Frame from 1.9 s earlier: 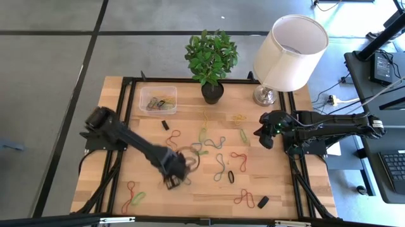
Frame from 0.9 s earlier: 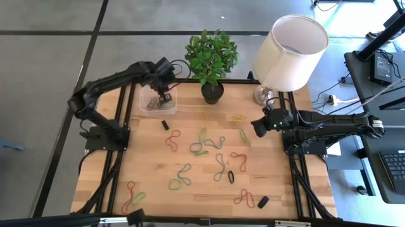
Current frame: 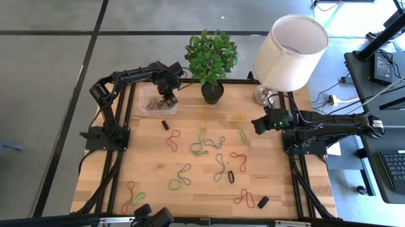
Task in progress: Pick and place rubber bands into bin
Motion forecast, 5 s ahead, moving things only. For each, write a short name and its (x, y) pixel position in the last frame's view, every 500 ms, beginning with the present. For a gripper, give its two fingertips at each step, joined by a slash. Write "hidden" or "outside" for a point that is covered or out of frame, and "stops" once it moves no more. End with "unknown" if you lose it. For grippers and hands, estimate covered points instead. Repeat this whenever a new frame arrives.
blue rubber band: (215, 143) (215, 143) (215, 143) (215, 143) (215, 143) (215, 143) (214, 143) hidden hidden (199, 114) (201, 114)
robot's left gripper: (167, 96)/(169, 100) (166, 90)/(167, 92) (171, 106)/(171, 106) (176, 131)/(176, 131) (166, 125)/(166, 125) (158, 123)/(158, 123) (155, 121)/(155, 121) (156, 119)/(156, 120) (177, 110)/(178, 119) (199, 106)/(200, 115) (206, 110)/(206, 114)
robot's right gripper: (251, 122)/(252, 122) (251, 122)/(252, 122) (251, 122)/(252, 122) (243, 126)/(243, 126) (230, 133)/(230, 133) (225, 135)/(227, 134) (223, 139)/(226, 137) (220, 134)/(220, 134) (204, 113)/(204, 113) (199, 106)/(199, 106) (200, 108)/(200, 108)

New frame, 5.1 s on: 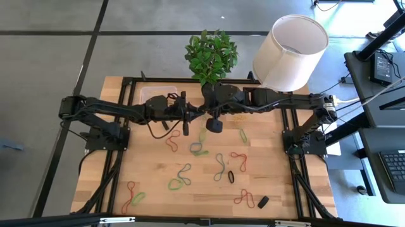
blue rubber band: (201, 115) (201, 117) hidden hidden (157, 104) (157, 104) (157, 105) (157, 105) hidden hidden hidden
light green rubber band: (202, 135) (202, 135) (202, 135) (202, 135) (202, 135) (202, 135) (202, 135) (202, 135) (203, 129) (204, 118) (205, 119)
robot's left gripper: (206, 111)/(206, 112) (201, 108)/(201, 108) (167, 87)/(168, 87) (162, 92)/(162, 92) (161, 94)/(163, 96) (161, 94)/(165, 97) (162, 95)/(166, 99) (163, 95)/(166, 98) (166, 97)/(169, 101) (187, 106)/(188, 112) (202, 109)/(203, 117)
robot's right gripper: (200, 108)/(200, 108) (202, 111)/(203, 107) (208, 113)/(211, 107) (215, 111)/(218, 107) (213, 123)/(216, 119) (205, 129)/(207, 124) (203, 133)/(203, 128) (204, 130)/(204, 129) (203, 123)/(204, 123) (205, 110)/(205, 110) (203, 112)/(203, 112)

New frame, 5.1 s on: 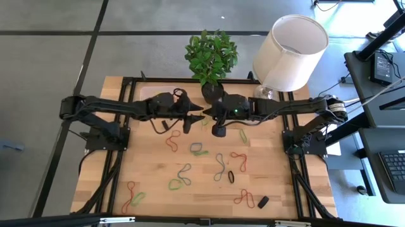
light green rubber band: (205, 119) (204, 118) (191, 107) hidden hidden hidden hidden hidden hidden (163, 102) (163, 102)
robot's left gripper: (204, 109)/(205, 117) (207, 113)/(207, 115) (201, 107)/(201, 107) (171, 92)/(172, 93) (164, 95)/(166, 97) (167, 92)/(170, 94) (172, 111)/(172, 111) (172, 124)/(173, 125) (161, 122)/(168, 122) (160, 126)/(167, 125) (165, 131)/(166, 130)
robot's right gripper: (203, 112)/(203, 112) (204, 113)/(204, 112) (204, 110)/(204, 108) (203, 110)/(205, 107) (202, 112)/(204, 110) (207, 117)/(208, 116) (233, 124)/(233, 124) (246, 128)/(246, 128) stops

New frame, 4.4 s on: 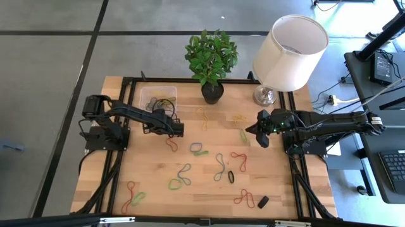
robot's left gripper: (160, 125)/(167, 124) (164, 129)/(167, 129) (168, 121)/(169, 121) (159, 99)/(159, 100) (150, 95)/(151, 96) (146, 95)/(150, 97) (158, 103)/(161, 105) (173, 131)/(174, 133) (173, 159)/(174, 163) (174, 172)/(176, 181) (170, 179)/(171, 183)
robot's right gripper: (246, 131)/(246, 131) (246, 131)/(246, 131) (245, 130)/(245, 130) (244, 126)/(244, 126) (244, 122)/(244, 122) (244, 121)/(244, 121) (244, 122)/(244, 121) (244, 124)/(244, 124) (246, 130)/(246, 130) stops

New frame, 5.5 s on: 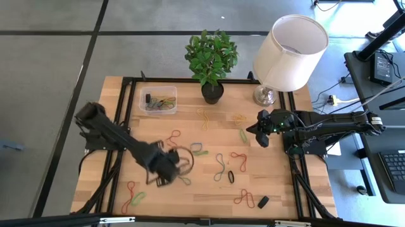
yellow rubber band: (239, 119) (239, 119) (239, 119) (239, 119) (239, 119) (239, 119) (239, 119) (239, 119) (239, 119) (227, 119) (207, 118)
robot's left gripper: (166, 164)/(166, 164) (164, 111)/(164, 111) (161, 92)/(161, 92) (150, 90)/(151, 92) (156, 86)/(158, 90) (169, 109)/(169, 109) (180, 139)/(180, 139) (179, 137)/(179, 137) (170, 129)/(170, 129) (172, 126)/(172, 127) (183, 117)/(184, 127)
robot's right gripper: (246, 131)/(246, 130) (246, 129)/(246, 128) (246, 124)/(246, 124) (247, 121)/(247, 120) (247, 121)/(247, 120) (246, 121)/(247, 120) (234, 116)/(235, 114) (236, 116)/(242, 113) (237, 120)/(243, 118) (230, 124)/(230, 124) (200, 120)/(200, 120)

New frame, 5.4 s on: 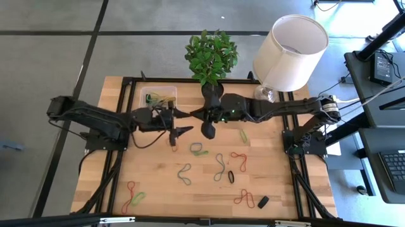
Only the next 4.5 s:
yellow rubber band: (192, 118) (192, 118) hidden (184, 120) hidden (163, 100) (162, 100) stops
robot's left gripper: (193, 116)/(194, 126) (200, 115)/(201, 125) (202, 121)/(202, 121) (192, 120)/(192, 120) (166, 100)/(166, 100) (159, 97)/(160, 99) (155, 99)/(159, 104) (168, 110)/(171, 114) (177, 126)/(179, 131) (177, 130)/(178, 136)
robot's right gripper: (191, 114)/(191, 114) (190, 114)/(190, 114) (190, 114)/(190, 114) (194, 113)/(196, 108) (199, 119)/(202, 114) (199, 124)/(202, 120) (217, 141)/(220, 136) (243, 147)/(245, 144) (243, 155)/(247, 152) (244, 159)/(248, 156)

